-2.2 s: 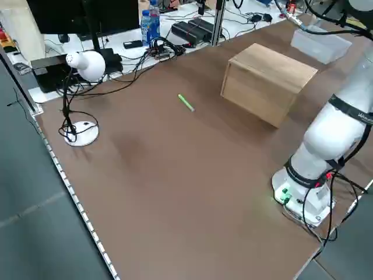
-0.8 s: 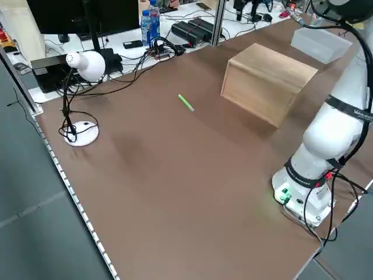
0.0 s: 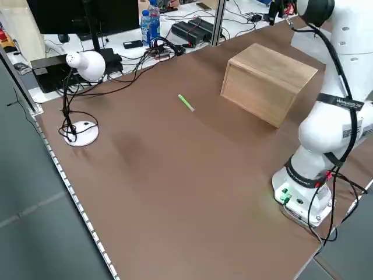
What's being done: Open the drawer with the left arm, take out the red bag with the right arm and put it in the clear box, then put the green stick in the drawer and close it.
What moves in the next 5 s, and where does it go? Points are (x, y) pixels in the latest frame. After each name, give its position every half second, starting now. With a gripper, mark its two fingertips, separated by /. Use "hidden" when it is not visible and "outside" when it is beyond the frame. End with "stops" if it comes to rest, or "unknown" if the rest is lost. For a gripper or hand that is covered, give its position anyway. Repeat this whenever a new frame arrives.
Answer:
left gripper: (272, 25)/(282, 18) (283, 37)/(290, 30) (283, 45)/(290, 41) (284, 53)/(289, 51) (284, 58)/(289, 58) (284, 58)/(289, 59) (284, 59)/(288, 60) (287, 58)/(290, 59) (289, 57)/(292, 58) (290, 56)/(293, 56) (292, 54)/(295, 55)

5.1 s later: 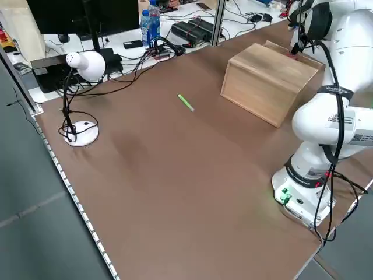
left gripper: (292, 54)/(295, 54) (292, 54)/(295, 54) (292, 54)/(295, 54) (292, 54)/(295, 54) (292, 54)/(295, 54) (292, 54)/(295, 54) (294, 53)/(297, 53) (296, 52)/(299, 52) (296, 49)/(299, 48) (283, 36)/(290, 32) (269, 23)/(279, 18)

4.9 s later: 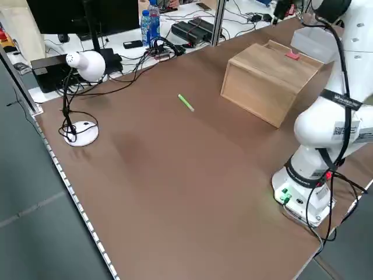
small red bag: (293, 55) (293, 55) (293, 55) (293, 55) (293, 55) (293, 55) hidden hidden hidden hidden (319, 38)
green stick: (186, 103) (186, 103) (186, 103) (186, 103) (186, 103) (186, 103) (187, 96) (188, 87) (189, 78) (216, 60) (250, 39)
left gripper: (273, 25)/(283, 19) (250, 16)/(263, 12) (227, 33)/(241, 28) (204, 50)/(219, 44) (181, 68)/(198, 61) (175, 89)/(191, 82) (177, 88)/(189, 83) (181, 82)/(189, 79) (184, 76)/(188, 74) (212, 59)/(215, 57) (246, 39)/(249, 37)
right gripper: outside outside outside outside (284, 54)/(302, 61) (286, 55)/(298, 60) (291, 48)/(300, 51) (297, 39)/(303, 41) (302, 30)/(306, 31) (308, 32)/(312, 33) (315, 37)/(319, 38)

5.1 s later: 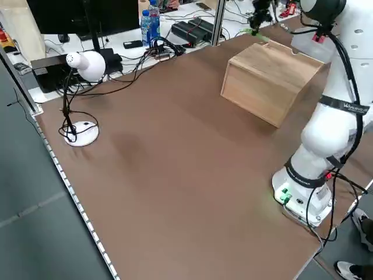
wooden drawer: (283, 65) (283, 65) (283, 65) (283, 65) (283, 65) (283, 65) (283, 65) (280, 67) (275, 69) hidden hidden
green stick: (257, 35) (278, 44) (290, 50) hidden hidden hidden hidden hidden hidden hidden hidden
left gripper: (253, 35)/(256, 33) (275, 45)/(277, 43) (283, 48)/(287, 45) (272, 41)/(279, 35) (247, 27)/(258, 22) (227, 21)/(241, 16) (213, 21)/(230, 16) (204, 19)/(221, 14) (198, 18)/(217, 12) (197, 16)/(215, 10) (196, 15)/(215, 8)
right gripper: (316, 38)/(320, 39) (312, 33)/(325, 38) (308, 29)/(326, 35) (304, 24)/(321, 30) (297, 39)/(305, 42) (294, 49)/(297, 50) (293, 52)/(296, 53) (292, 55)/(295, 57) (290, 58)/(293, 60) stops

